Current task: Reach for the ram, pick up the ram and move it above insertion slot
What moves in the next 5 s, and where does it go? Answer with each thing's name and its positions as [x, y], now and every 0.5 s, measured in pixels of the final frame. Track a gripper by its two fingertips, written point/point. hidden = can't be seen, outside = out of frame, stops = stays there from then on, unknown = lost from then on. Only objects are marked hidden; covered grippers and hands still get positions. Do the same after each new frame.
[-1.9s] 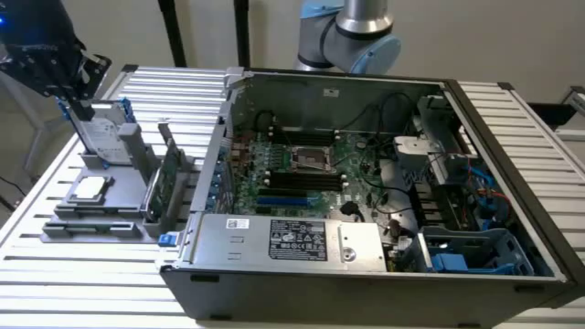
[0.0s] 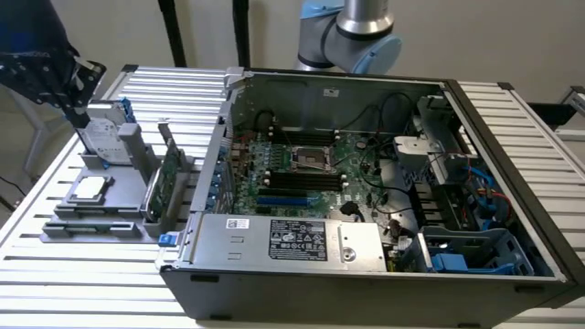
gripper: [88, 121]/[88, 121] [80, 130]/[79, 130] [71, 135]/[71, 135] [69, 136]/[69, 136] stops

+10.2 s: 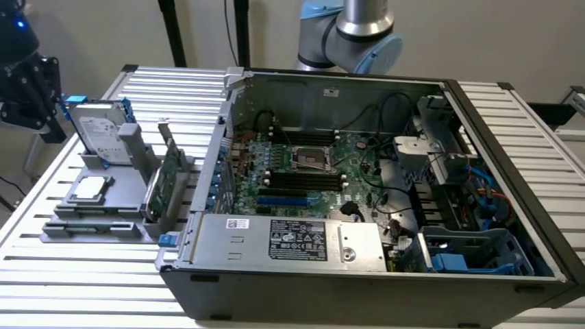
gripper: [61, 140]/[61, 140] [61, 140]/[61, 141] [61, 140]/[61, 141] [61, 140]/[61, 141] [62, 137]/[59, 144] [64, 132]/[57, 149] [66, 136]/[58, 154] [69, 142]/[60, 160] [70, 149]/[62, 167] [71, 157]/[63, 175] [73, 164]/[64, 183]

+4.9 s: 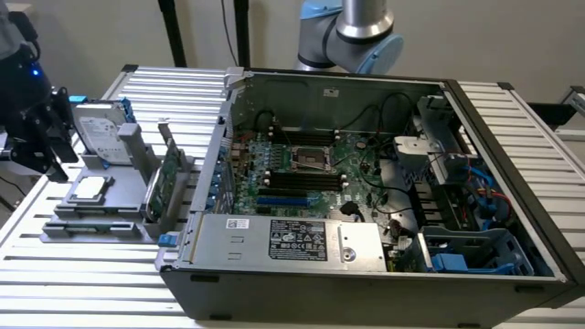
gripper: [72, 162]/[64, 181] [74, 169]/[66, 188] [75, 176]/[67, 195] [77, 181]/[70, 200] [80, 186]/[72, 205] [83, 190]/[75, 209] [85, 194]/[79, 213] [88, 199]/[81, 217] [90, 203]/[84, 222] [91, 208]/[85, 227] [92, 214]/[86, 233]

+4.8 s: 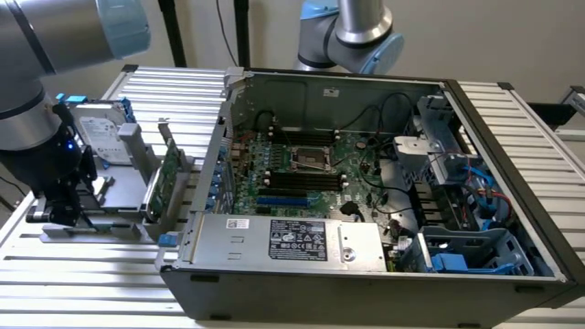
gripper: [92, 211]/[86, 230] [92, 217]/[86, 236] [93, 220]/[87, 239] [94, 222]/[88, 241] [95, 223]/[89, 242] [95, 223]/[89, 242] [94, 226]/[90, 240] [93, 232]/[92, 234] stops

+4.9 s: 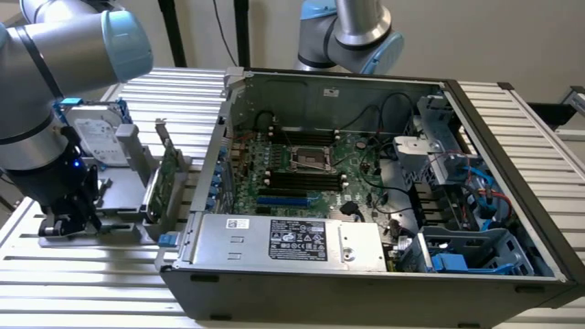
green RAM stick: [89, 229] [84, 223] [79, 218] [74, 212] [69, 206] [66, 192] [62, 179] [59, 166] [55, 152] [55, 141] [57, 131]
gripper: [93, 232]/[92, 234] [92, 231]/[91, 232] [87, 224]/[87, 225] [81, 216]/[81, 217] [76, 207]/[75, 208] [72, 196]/[71, 197] [69, 183]/[69, 185] [68, 169]/[68, 170] [68, 153]/[68, 154] [69, 137]/[68, 138] [73, 127]/[73, 128]

